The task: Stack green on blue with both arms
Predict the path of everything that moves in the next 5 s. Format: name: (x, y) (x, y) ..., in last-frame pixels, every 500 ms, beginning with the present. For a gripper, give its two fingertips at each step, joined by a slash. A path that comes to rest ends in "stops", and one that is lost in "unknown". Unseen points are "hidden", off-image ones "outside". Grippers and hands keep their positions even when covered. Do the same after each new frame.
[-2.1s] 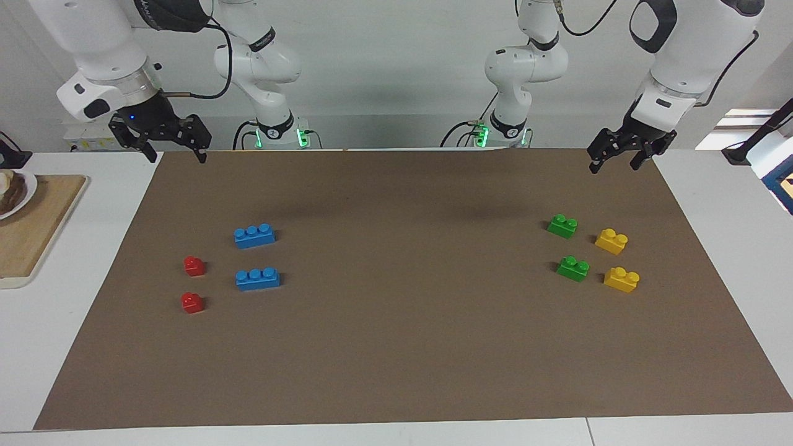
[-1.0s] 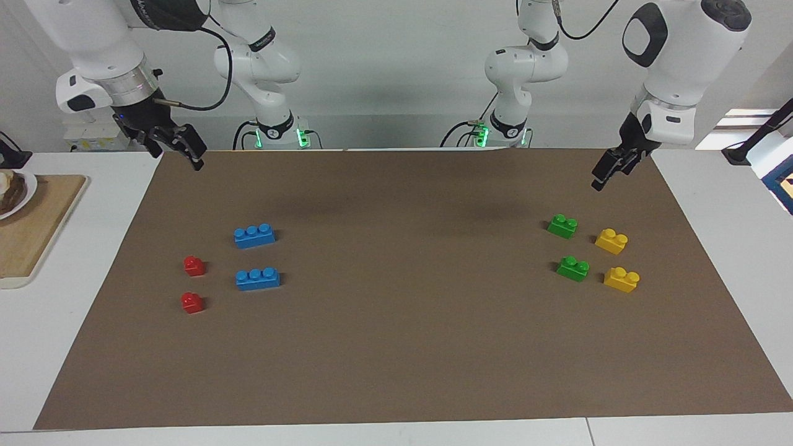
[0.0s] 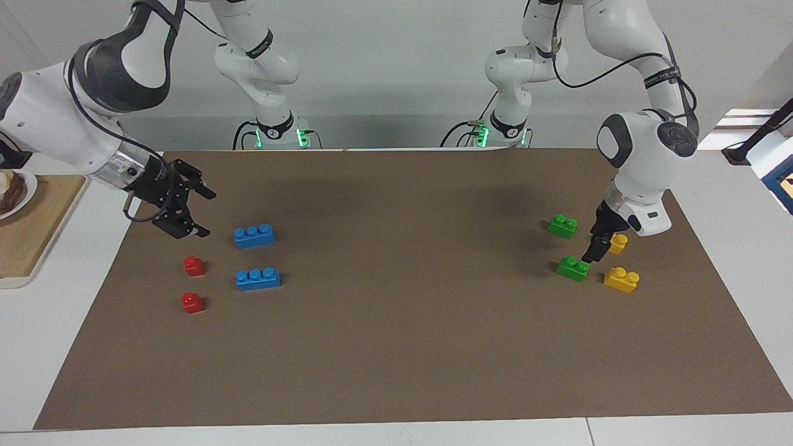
long blue brick: (258, 279) (258, 279) (258, 279) (258, 279) (258, 279) (258, 279) (257, 280) (256, 283) (269, 284) (336, 273) (414, 260)
green brick: (572, 268) (572, 268) (572, 268) (571, 268) (571, 268) (572, 266) (561, 258) (541, 246) (531, 242) (529, 241) (505, 236)
robot's left gripper: (589, 259)/(596, 234) (586, 275)/(589, 248) (581, 283)/(583, 256) (577, 284)/(578, 258) (576, 279)/(577, 269) (578, 279)/(578, 269) (568, 271)/(566, 259) (545, 259)/(542, 246) (539, 254)/(536, 242) (538, 253)/(535, 241) (516, 248)/(513, 236)
robot's right gripper: (213, 198)/(207, 232) (227, 229)/(226, 262) (230, 256)/(228, 289) (242, 267)/(240, 299) (243, 266)/(242, 297) (247, 267)/(245, 299) (250, 273)/(249, 294) (251, 279)/(251, 291) (269, 280)/(268, 292) (346, 268)/(346, 281) (408, 255)/(410, 266)

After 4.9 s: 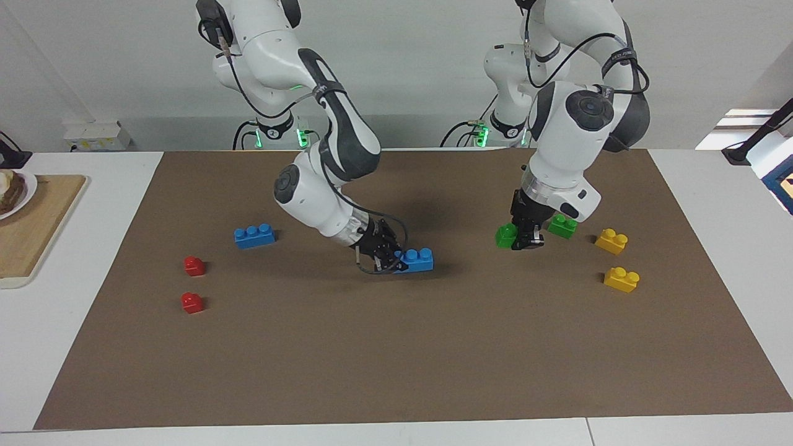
green brick: (508, 237) (488, 232) (451, 235) (445, 238) (434, 248) (430, 251) stops
robot's left gripper: (521, 249)/(518, 237) (491, 243)/(487, 231) (460, 246)/(457, 235) (451, 250)/(448, 240) (444, 258)/(441, 248) (441, 262)/(439, 252) (435, 262)/(432, 252) (434, 265)/(432, 255) (439, 270)/(436, 254) (461, 256)/(455, 229) (500, 240)/(494, 212)
robot's right gripper: (403, 257)/(404, 269) (419, 255)/(420, 266) (416, 254)/(417, 265) (416, 256)/(416, 267) (416, 257)/(416, 267) (416, 257)/(416, 267) (416, 257)/(416, 267) (416, 257)/(416, 267) (415, 257)/(415, 267) (407, 251)/(406, 277) (387, 259)/(382, 287)

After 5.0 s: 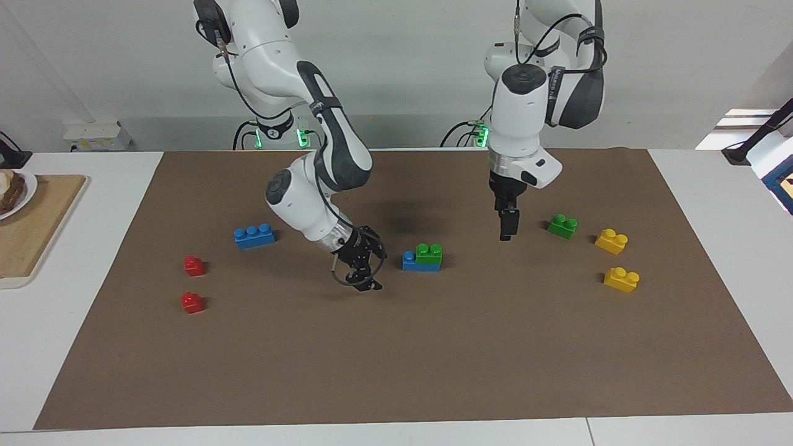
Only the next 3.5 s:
robot's left gripper: (500, 240)/(494, 212) (559, 225)/(561, 197) (600, 195)/(625, 176) (605, 175)/(641, 164) (599, 166)/(639, 161) (596, 168)/(634, 164) (602, 169)/(639, 164) (603, 169)/(641, 164)
robot's right gripper: (387, 259)/(382, 287) (332, 256)/(335, 286) (289, 241)/(309, 261) (235, 206)/(275, 210) (191, 176)/(235, 174) (177, 169)/(221, 170) stops

